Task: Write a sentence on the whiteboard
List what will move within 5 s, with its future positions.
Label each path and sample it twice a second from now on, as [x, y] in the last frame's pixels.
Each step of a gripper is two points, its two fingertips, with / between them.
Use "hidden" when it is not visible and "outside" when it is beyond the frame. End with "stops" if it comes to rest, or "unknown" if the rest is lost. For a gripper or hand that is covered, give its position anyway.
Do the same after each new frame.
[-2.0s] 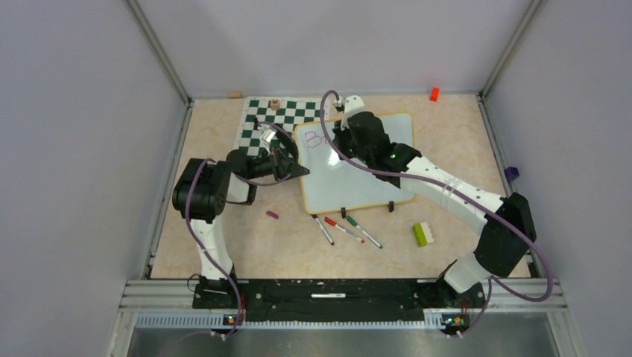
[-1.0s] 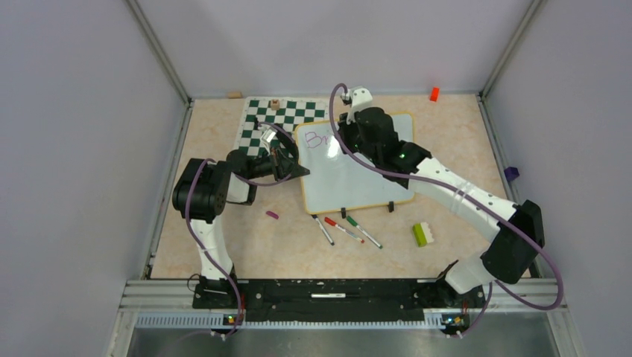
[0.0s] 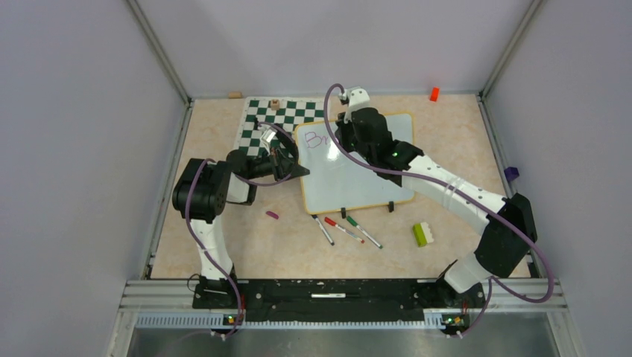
purple marker: [340, 128] [340, 128] [340, 128] [340, 129] [342, 130] [345, 130] [342, 133] [343, 137] [345, 138] [350, 134] [353, 131]
robot's right gripper: [338, 132]/[340, 132] [338, 132]/[340, 131] [338, 132]/[340, 131] [339, 131]/[341, 130] [341, 134]/[343, 133] [341, 133]/[343, 132] [340, 138]/[341, 137] [340, 144]/[342, 143] [341, 147]/[343, 147] [344, 142]/[346, 142] [352, 136]/[354, 135]

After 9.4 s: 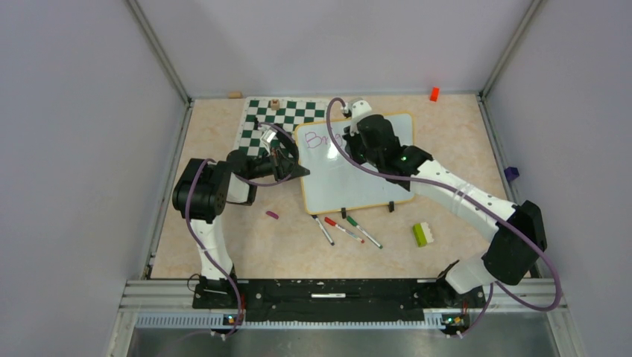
purple marker: [347, 138] [349, 133] [351, 129] [352, 124] [352, 124] [355, 132] stops
robot's right gripper: [348, 148]/[350, 147] [346, 144]/[348, 143] [353, 135]/[355, 134] [351, 130]/[353, 129] [350, 130]/[352, 129] [353, 141]/[355, 140] [352, 138]/[354, 138] [353, 134]/[355, 133] [354, 135]/[356, 134] [355, 139]/[357, 139] [357, 139]/[359, 139]

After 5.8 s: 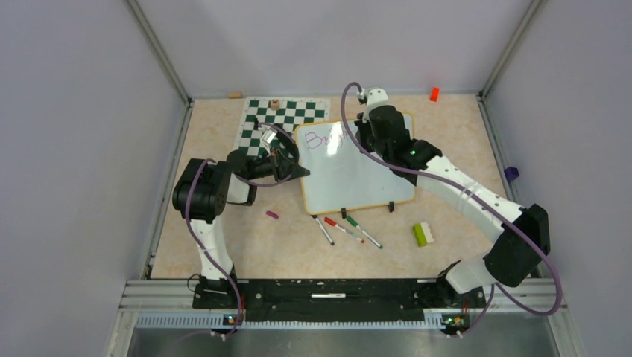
robot's right gripper: [359, 134]/[361, 133] [362, 133]/[364, 132] [361, 124]/[363, 123] [360, 129]/[362, 129] [364, 140]/[366, 140] [366, 139]/[368, 138] [370, 136]/[372, 136] [371, 135]/[373, 134] [370, 134]/[372, 134] [373, 133]/[375, 132] [367, 135]/[369, 134]

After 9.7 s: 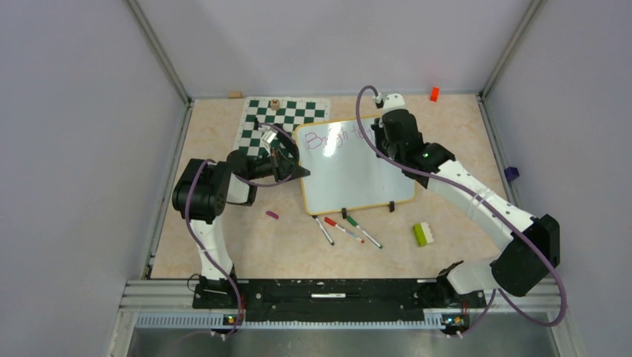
purple marker: [375, 129] [379, 123] [386, 122] [384, 128] [366, 140] [347, 153] [336, 157] [331, 157] [325, 156] stops
robot's right gripper: [379, 140]/[380, 140] [382, 130]/[383, 130] [384, 129]/[386, 128] [383, 133]/[385, 133] [372, 144]/[373, 143] [343, 161]/[345, 161] [336, 165]/[338, 164] [333, 166]/[334, 166] [327, 163]/[329, 162] [329, 162]/[330, 161] [331, 160]/[333, 159]

